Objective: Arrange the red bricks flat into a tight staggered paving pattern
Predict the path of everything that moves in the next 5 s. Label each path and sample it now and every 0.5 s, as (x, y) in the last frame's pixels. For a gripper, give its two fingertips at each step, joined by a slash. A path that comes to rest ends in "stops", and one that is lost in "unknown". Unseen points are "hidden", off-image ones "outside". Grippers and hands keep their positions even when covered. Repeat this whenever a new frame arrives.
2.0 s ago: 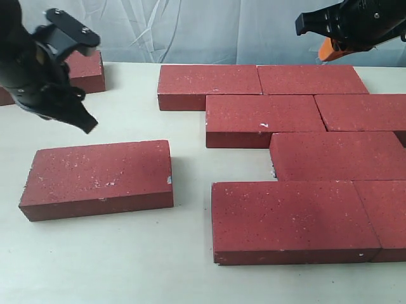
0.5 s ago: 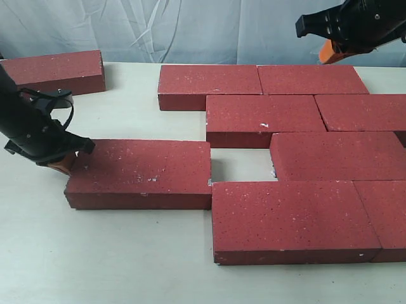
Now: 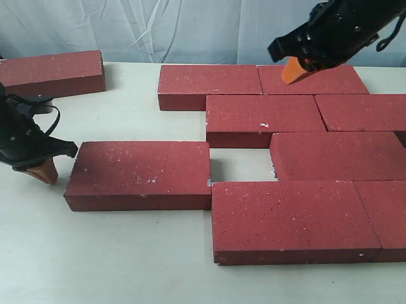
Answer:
red brick: (140, 175) (140, 175) (140, 175) (141, 174) (141, 172) (140, 171) (141, 170) stops
robot's left gripper: (54, 180)/(54, 180) (60, 169)/(60, 169) (70, 180)/(71, 180) (77, 178)/(77, 178) (75, 176)/(76, 176) (75, 174)/(75, 174) (76, 174)/(76, 174) (77, 173)/(77, 173) (77, 172)/(77, 172) (79, 171)/(79, 171) (81, 171)/(81, 171)
robot's right gripper: (284, 79)/(284, 79) (197, 169)/(197, 169) (173, 216)/(173, 216) (175, 205)/(175, 205) (172, 200)/(172, 200) (170, 196)/(170, 196) (170, 197)/(170, 197) (179, 195)/(179, 195) (177, 196)/(177, 196) (175, 160)/(175, 160) (199, 149)/(199, 149)

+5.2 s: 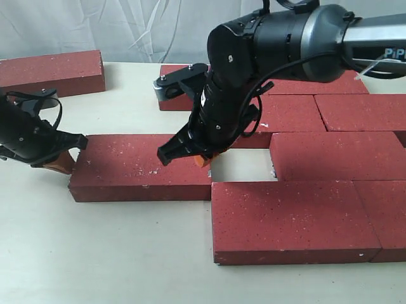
red brick: (143, 167) (143, 167) (143, 167) (143, 167) (143, 167) (144, 167) (145, 166) (161, 166) (184, 166) (196, 166) (204, 165)
robot's left gripper: (73, 171)/(74, 171) (69, 170)/(69, 170) (72, 168)/(72, 168) (72, 168)/(72, 168) (72, 168)/(72, 168) (72, 168)/(72, 168) (72, 168)/(72, 168) (98, 174)/(98, 174) (118, 174)/(118, 174) (129, 174)/(129, 174) (137, 172)/(138, 172)
robot's right gripper: (199, 163)/(199, 163) (193, 195)/(193, 195) (195, 195)/(195, 195) (193, 196)/(193, 196) (195, 195)/(195, 195) (198, 197)/(198, 197) (191, 179)/(191, 179) (213, 138)/(213, 138) stops

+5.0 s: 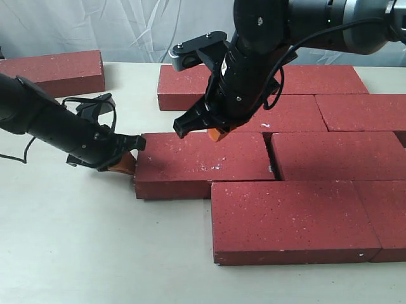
red brick: (204, 165) (203, 166) (203, 166) (212, 165) stops
robot's left gripper: (137, 172)/(138, 172) (95, 147)/(95, 147) (122, 157)/(122, 157) (144, 167)/(144, 167) (149, 164)/(149, 164) (113, 158)/(114, 158) (81, 122)/(81, 122) (52, 50)/(52, 50) (45, 22)/(46, 22) (58, 48)/(59, 48) (50, 65)/(50, 65)
robot's right gripper: (214, 138)/(214, 138) (214, 138)/(214, 138) (214, 138)/(214, 138) (214, 138)/(214, 138) (214, 138)/(214, 138) (214, 138)/(214, 138) (218, 141)/(218, 141) (266, 105)/(266, 105) stops

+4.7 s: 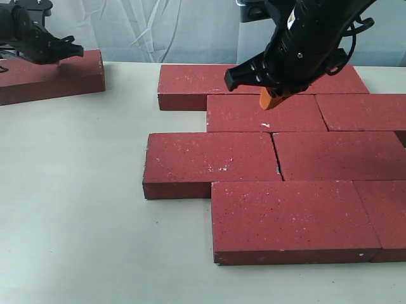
red brick: (48, 77) (47, 79) (48, 95) (65, 104) (82, 113) (84, 113) (84, 113) (84, 113) (84, 113) (83, 113) (74, 114)
robot's left gripper: (56, 60)/(56, 60) (49, 70)/(49, 70) (48, 85)/(48, 85) (66, 98)/(66, 98) (82, 101)/(83, 101) (92, 98)/(93, 97) (87, 74)/(87, 74) (84, 84)/(84, 84) (85, 108)/(85, 108) (84, 109)/(84, 109) (76, 109)/(77, 109)

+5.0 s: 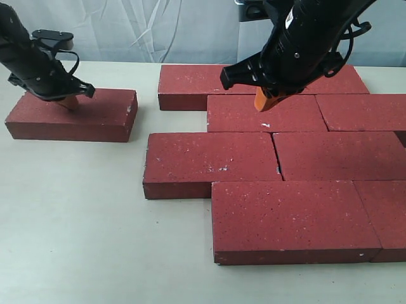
red brick: (74, 114) (112, 121) (112, 121) (112, 121) (112, 121) (113, 121) (122, 121) (135, 122) (143, 122) (149, 122) (150, 121)
robot's left gripper: (76, 109)/(77, 109) (112, 112)/(113, 112) (86, 93)/(86, 93) (24, 109)/(24, 109) (26, 115)/(27, 115) (43, 126)/(43, 126) (65, 132)/(65, 132) (76, 134)/(76, 134) (87, 135)/(87, 135) (88, 134)/(88, 134) (93, 133)/(93, 133)

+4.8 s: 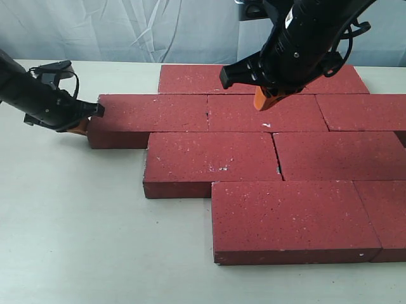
robot's left gripper: (93, 133)/(93, 132) (92, 134)/(93, 134) (80, 134)/(80, 134) (75, 132)/(75, 132) (49, 86)/(50, 86) (32, 59)/(32, 59) outside outside outside outside outside
robot's right gripper: (260, 106)/(260, 106) (260, 106)/(260, 106) (260, 106)/(260, 106) (260, 106)/(260, 106) (261, 106)/(261, 106) (258, 107)/(258, 107) (267, 103)/(267, 103) (337, 81)/(337, 81) (363, 106)/(363, 106) (363, 105)/(363, 105) (362, 102)/(362, 102)

